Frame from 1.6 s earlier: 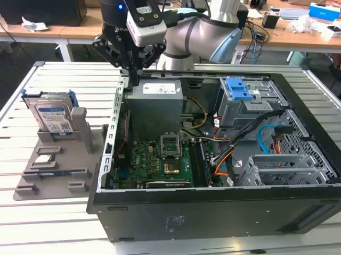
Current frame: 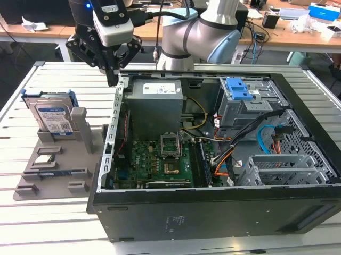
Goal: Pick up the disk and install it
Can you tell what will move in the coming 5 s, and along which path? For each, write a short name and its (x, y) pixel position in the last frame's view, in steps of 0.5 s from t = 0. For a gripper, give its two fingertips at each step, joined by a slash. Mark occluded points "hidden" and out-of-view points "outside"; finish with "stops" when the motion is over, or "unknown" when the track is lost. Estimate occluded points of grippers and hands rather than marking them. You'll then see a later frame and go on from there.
black robot gripper: (110, 86)/(116, 85) (104, 86)/(110, 85) (101, 86)/(106, 85) (97, 86)/(102, 85) (92, 86)/(97, 85) (87, 86)/(93, 85) (82, 86)/(88, 85) (77, 86)/(83, 85) (72, 86)/(78, 85) (66, 86)/(72, 85) (60, 86)/(66, 85)

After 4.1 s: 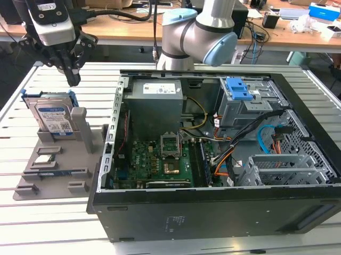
black robot gripper: (71, 86)/(77, 85) (65, 86)/(70, 85) (59, 86)/(65, 85) (55, 86)/(60, 85) (50, 86)/(55, 85) (45, 86)/(51, 85) (41, 86)/(46, 84) (37, 86)/(42, 84) (33, 86)/(38, 84) (29, 86)/(34, 84) (24, 86)/(29, 84)

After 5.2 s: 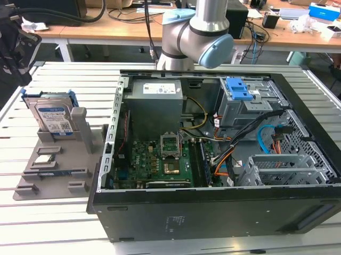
black robot gripper: (22, 86)/(27, 84) (16, 86)/(21, 84) (12, 86)/(18, 84) (9, 86)/(14, 84) (6, 86)/(12, 84) (4, 86)/(10, 84) stops

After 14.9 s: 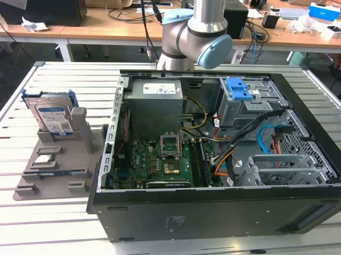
black robot gripper: outside outside outside outside outside (2, 87)/(7, 83) (2, 89)/(9, 82) (1, 92)/(11, 80) (1, 94)/(14, 77) (2, 96)/(17, 75) (7, 98)/(23, 72)

